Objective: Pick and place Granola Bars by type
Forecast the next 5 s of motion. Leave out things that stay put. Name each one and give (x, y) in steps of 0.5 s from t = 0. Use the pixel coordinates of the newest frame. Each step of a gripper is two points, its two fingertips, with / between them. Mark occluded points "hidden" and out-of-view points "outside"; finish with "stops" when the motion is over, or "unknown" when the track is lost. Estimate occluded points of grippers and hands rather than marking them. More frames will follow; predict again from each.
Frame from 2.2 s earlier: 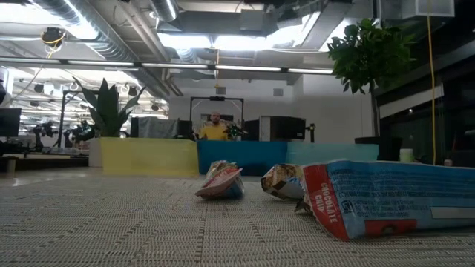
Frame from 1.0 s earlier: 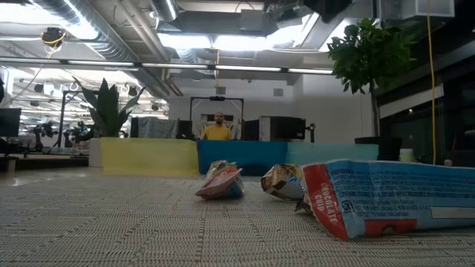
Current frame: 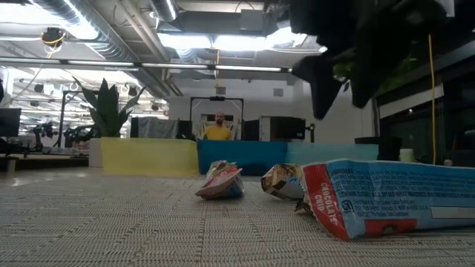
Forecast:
brown and white granola bar: (312, 183) (312, 183) (312, 183) (307, 174) (293, 129) (276, 52) (251, 7) (237, 4) stops
robot's right gripper: (328, 135)/(298, 137) (292, 173)/(266, 170) (303, 217)/(276, 207) (291, 213)/(279, 207) (277, 159)/(272, 159) (258, 59)/(258, 62) (230, 7)/(232, 11) outside outside stops

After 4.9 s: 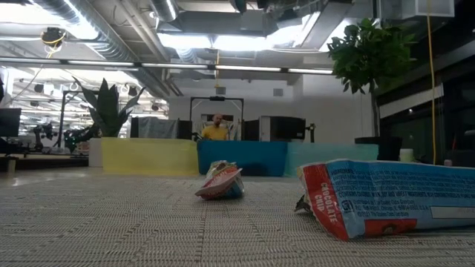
brown and white granola bar: (237, 2) (237, 2) (237, 2) hidden hidden (196, 18) (188, 23) (173, 47) (166, 73) (165, 99) (164, 125)
robot's left gripper: outside outside outside outside outside outside outside (177, 27)/(178, 26) (167, 66)/(168, 66) (166, 98)/(166, 98) (165, 118)/(166, 119)
robot's right gripper: outside outside outside outside outside outside outside/(260, 1) outside/(261, 3) outside/(265, 10) (274, 4)/(269, 17) (275, 5)/(269, 17)

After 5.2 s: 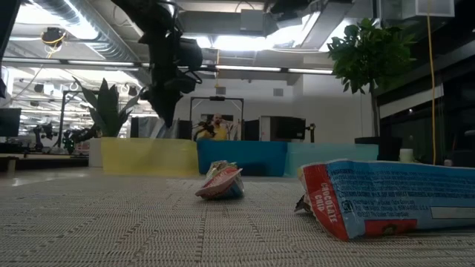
brown and white granola bar: (163, 136) (159, 159) (158, 164) stops
purple granola bar: (364, 199) (364, 199) (364, 199) (364, 199) (364, 199) (364, 199) (364, 199) (364, 199) (364, 199) (364, 195) (354, 181)
robot's left gripper: (165, 121)/(166, 121) (161, 120)/(166, 120) (166, 86)/(172, 84) (163, 15)/(167, 7) outside outside stops
robot's right gripper: (275, 5)/(269, 18) (275, 5)/(269, 18) (287, 18)/(279, 30) (313, 4)/(295, 21) outside/(297, 13) outside/(329, 12) (359, 37)/(324, 75) (373, 154)/(329, 165) (362, 220)/(326, 206) (351, 233)/(328, 218) (336, 224)/(333, 222)

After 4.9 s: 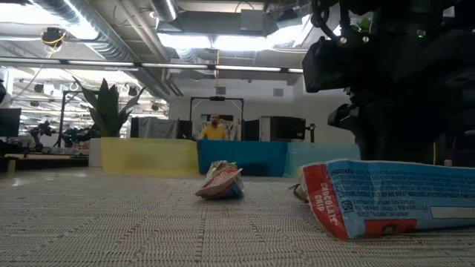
purple granola bar: (358, 191) (338, 137) (289, 38) hidden (307, 4) (311, 28) (310, 75) (310, 119) (313, 142) (318, 158) (319, 165)
robot's left gripper: outside outside outside outside outside outside (159, 2)/outside (161, 5)/outside (161, 5)/outside (161, 5)/outside (163, 8)/(167, 2)
robot's right gripper: (337, 225)/(333, 221) (326, 183)/(323, 182) (285, 77)/(286, 79) (296, 5)/(297, 8) (307, 13)/(308, 15) (315, 39)/(316, 40) (309, 82)/(311, 83) (307, 124)/(308, 124) (311, 149)/(313, 149) (315, 160)/(316, 160) (312, 160)/(315, 161)

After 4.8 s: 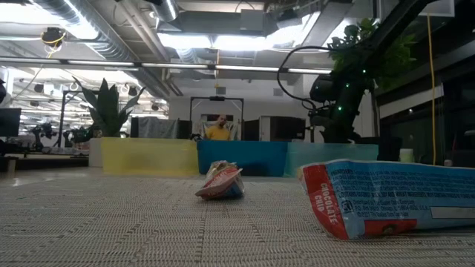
blue chocolate chip granola bar: (393, 199) (393, 199) (393, 199) (393, 199) (393, 199) (393, 199) (393, 199) (395, 199) (405, 194) (426, 147) hidden
crumpled red and blue granola bar: (221, 182) (221, 182) (221, 182) (221, 182) (221, 182) (221, 182) (221, 182) (222, 182) (225, 182) (231, 182) (231, 182)
robot's right gripper: (314, 161)/(316, 161) (308, 155)/(314, 157) (298, 101)/(299, 103) (342, 57)/(327, 62) (352, 19)/(332, 29) (422, 20)/(374, 43) (433, 119)/(363, 148) (419, 256)/(364, 237) (402, 256)/(377, 244) (384, 210)/(379, 210) (320, 71)/(319, 73)

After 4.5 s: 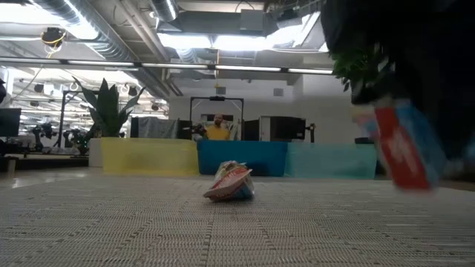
robot's right gripper: (384, 210)/(379, 210) (320, 71)/(319, 73) outside outside outside outside outside stops

